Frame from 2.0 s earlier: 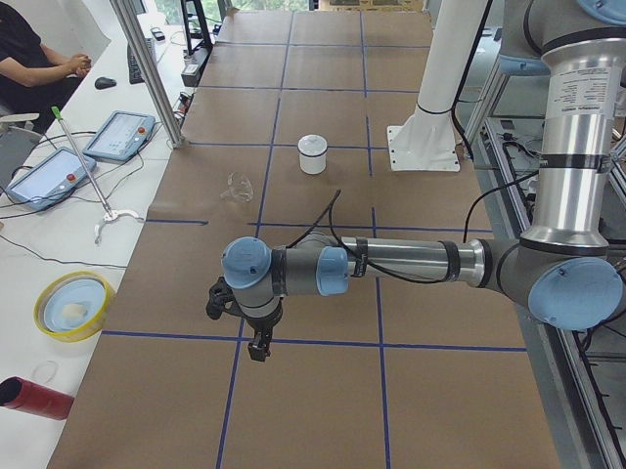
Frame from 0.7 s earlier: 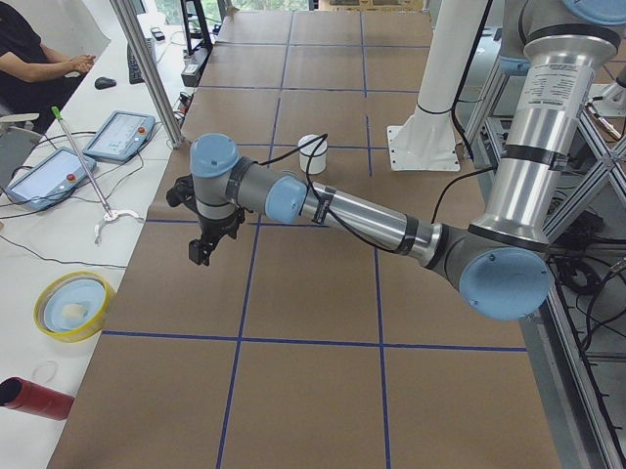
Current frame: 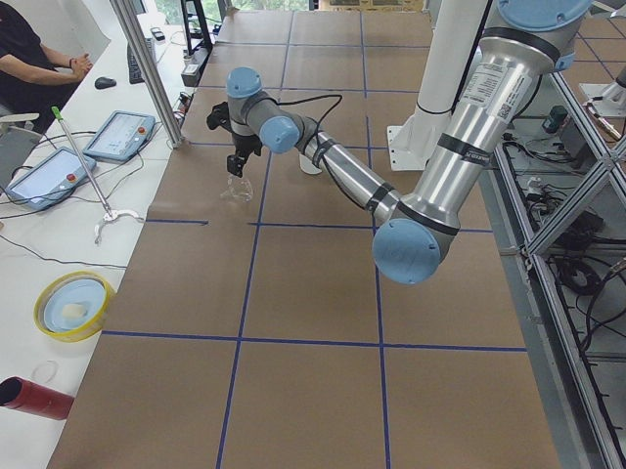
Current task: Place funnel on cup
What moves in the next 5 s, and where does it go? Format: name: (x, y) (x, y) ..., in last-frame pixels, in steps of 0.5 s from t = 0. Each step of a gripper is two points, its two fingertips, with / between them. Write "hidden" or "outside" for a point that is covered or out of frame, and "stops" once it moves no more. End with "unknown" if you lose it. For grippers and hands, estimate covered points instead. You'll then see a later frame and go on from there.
white round lid: hidden hidden (312, 144) (312, 144) (312, 144) (312, 144) (312, 144) (311, 144) (306, 150) (301, 163) (296, 186)
robot's left gripper: (238, 177)/(257, 158) (272, 151)/(282, 131) (290, 140)/(296, 122) (305, 141)/(308, 125) (313, 145)/(316, 130) (314, 146)/(315, 137) (314, 144)/(315, 138) (314, 139)/(315, 134) (307, 139)/(309, 133) (304, 168)/(306, 161) (297, 191)/(299, 184)

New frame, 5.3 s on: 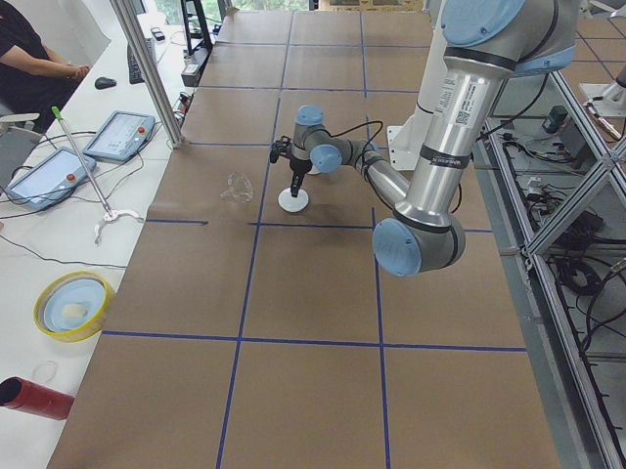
clear funnel: (239, 188) (239, 188) (239, 188) (239, 188) (239, 188) (239, 188) (228, 173) (242, 155) (268, 141) (293, 129) (312, 127)
robot's left gripper: (294, 197)/(297, 190) (289, 190)/(293, 172) (275, 173)/(272, 153) (254, 179)/(243, 158) (242, 185)/(230, 165) (238, 185)/(229, 170) (220, 157)/(219, 156) (225, 132)/(225, 131) (249, 122)/(249, 121) (293, 116)/(293, 116) (312, 118)/(312, 117)

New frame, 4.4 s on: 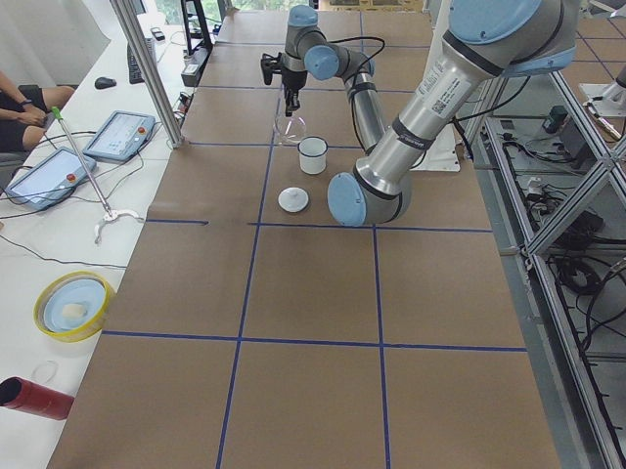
clear funnel: (291, 129) (309, 127) (312, 132) (313, 138) (313, 145) stops
robot's left gripper: (288, 117)/(288, 116) (312, 117)/(312, 116) (315, 122)/(315, 121) (319, 125)/(319, 123) (319, 128)/(318, 114) (291, 135)/(293, 117) (240, 175)/(250, 155) (216, 264)/(232, 237) (251, 340)/(263, 306) (264, 351)/(275, 316) (266, 348)/(276, 313)

